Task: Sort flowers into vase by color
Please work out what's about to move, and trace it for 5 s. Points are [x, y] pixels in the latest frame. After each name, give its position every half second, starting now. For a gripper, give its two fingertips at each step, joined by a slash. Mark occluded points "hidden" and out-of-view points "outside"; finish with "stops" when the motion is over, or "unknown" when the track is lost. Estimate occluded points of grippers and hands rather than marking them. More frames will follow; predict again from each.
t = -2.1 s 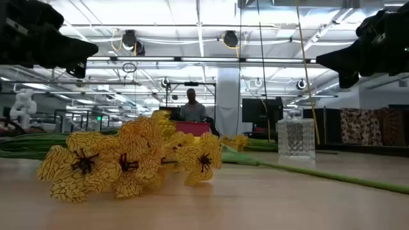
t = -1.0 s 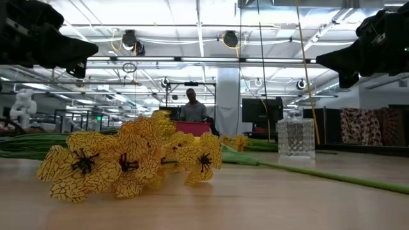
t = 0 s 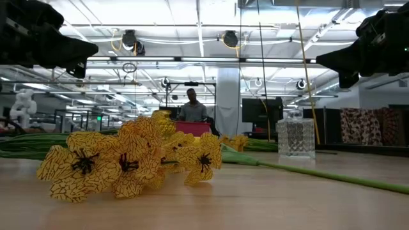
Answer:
robot's left gripper: [97, 51]/[95, 50] [97, 51]/[95, 50] [97, 51]/[95, 50] [97, 51]/[95, 50] [98, 52]/[96, 50] [98, 52]/[97, 50] [100, 53]/[98, 51] [100, 55]/[98, 53] [104, 37]/[103, 35] [120, 8]/[119, 6] [125, 42]/[125, 41]
robot's right gripper: [316, 61]/[316, 61] [316, 61]/[316, 61] [316, 61]/[316, 61] [316, 61]/[316, 61] [319, 36]/[319, 36] outside outside [268, 21]/[268, 21] [264, 44]/[264, 44] [258, 60]/[258, 60] [254, 61]/[254, 61]

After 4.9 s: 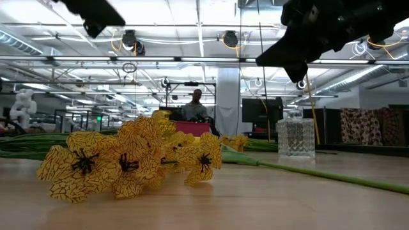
yellow flower bunch: [259, 144] [259, 144] [259, 144] [259, 144] [259, 144] [259, 144] [260, 144] [250, 111] [245, 75] [262, 73] [293, 96]
robot's left gripper: [124, 31]/[123, 29] [128, 58]/[128, 57] [130, 73]/[131, 72] [137, 74]/[137, 74] [137, 74]/[137, 74] [137, 79]/[137, 79] [137, 85]/[137, 85] [148, 73]/[148, 73] [149, 73]/[149, 72] [149, 72]/[149, 71] [148, 86]/[148, 85]
robot's right gripper: [255, 62]/[255, 62] [251, 71]/[251, 71] [263, 92]/[263, 92] [267, 124]/[273, 126] [255, 137]/[262, 137] [260, 156]/[265, 152] [261, 152]/[261, 152] [248, 116]/[248, 116] [245, 76]/[245, 76] [258, 85]/[258, 85] [296, 91]/[296, 91]

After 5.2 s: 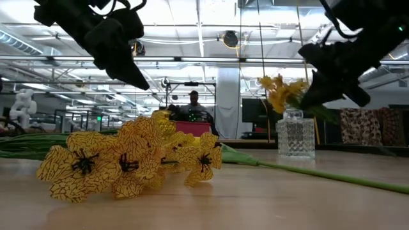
yellow flower bunch: [307, 107] [316, 131] [323, 150] stops
yellow flower bunch: [109, 157] [109, 157] [108, 157] [108, 157] [126, 109] [106, 7] [68, 3] hidden [134, 14] [197, 22] [300, 22]
robot's left gripper: [146, 88]/[146, 88] [100, 91]/[93, 88] [61, 152]/[10, 148] [61, 176]/[29, 181] [93, 88]/[88, 85] outside outside outside outside outside [201, 34]/[202, 13]
robot's right gripper: [301, 109]/[301, 109] [313, 137]/[318, 139] [314, 140]/[325, 146] [308, 97]/[320, 105] outside/[298, 19] outside/[281, 4] outside outside outside outside outside

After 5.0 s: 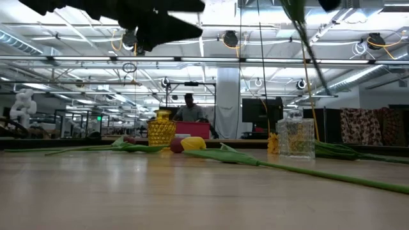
yellow flower bunch: [300, 22] [313, 55] [325, 88] [332, 112] [332, 124] [331, 137] stops
red tulip: [128, 148] [128, 148] [128, 148] [128, 148] [128, 148] [128, 148] [126, 121] [118, 99] [86, 112] [82, 142] [82, 142]
robot's left gripper: [201, 34]/[202, 13] [182, 73]/[184, 64] [115, 117]/[111, 125] [113, 135]/[109, 146] [115, 143]/[112, 149] [114, 153]/[112, 155] [107, 146]/[106, 146] [106, 85]/[106, 85] [93, 115]/[94, 115] [80, 138]/[84, 137] [91, 127]/[100, 125]
robot's right gripper: outside [311, 50]/[311, 50] [320, 96]/[321, 96] [312, 106]/[318, 108] [309, 104]/[319, 108] [302, 90]/[312, 97] [302, 71]/[310, 80] [310, 64]/[316, 74] [319, 47]/[323, 65] [300, 57]/[304, 82] [262, 138]/[276, 142]

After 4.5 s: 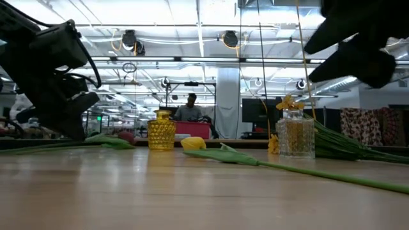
yellow tulip: [268, 164] [268, 164] [267, 164] [267, 164] [267, 164] [267, 164] [267, 164] [253, 122] [235, 71] [229, 36] [273, 66]
robot's left gripper: [80, 138]/[84, 137] [91, 127]/[100, 125] [91, 126]/[98, 123] [87, 125]/[93, 121] [90, 118]/[95, 112] [92, 113]/[96, 106] [93, 112]/[96, 105] [93, 112]/[97, 104] [97, 109]/[100, 102] [123, 76]/[124, 65] [124, 71]/[125, 60]
robot's right gripper: [300, 57]/[304, 82] [262, 138]/[276, 142] [257, 176]/[264, 176] [263, 175]/[263, 175] [264, 162]/[264, 162] [264, 157]/[269, 157] [260, 167]/[275, 167] [263, 171]/[264, 171] [230, 127]/[230, 127] [247, 14]/[247, 14] [315, 22]/[315, 22]

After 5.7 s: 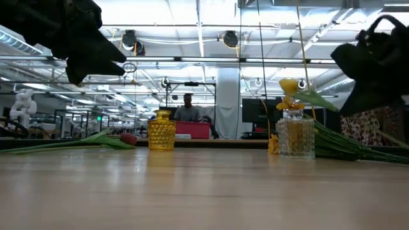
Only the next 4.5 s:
yellow tulip: [334, 109] [332, 123] [332, 134] stops
long green tulip stem with leaves: hidden hidden hidden hidden hidden hidden [396, 180] [358, 119] [328, 93] [320, 109]
robot's left gripper: [125, 71]/[125, 60] [124, 71]/[125, 60] [123, 73]/[124, 62] [135, 64]/[134, 50] [146, 54]/[142, 34] [147, 50]/[143, 30] [146, 54]/[142, 35] [146, 35]/[138, 15] [157, 15]/outside [179, 40]/[170, 19]
robot's right gripper: [342, 114]/[342, 114] [342, 128]/[343, 128] [343, 135]/[358, 139] [357, 89]/[376, 97] outside outside outside outside [347, 102]/[347, 102] [311, 106]/[311, 106]

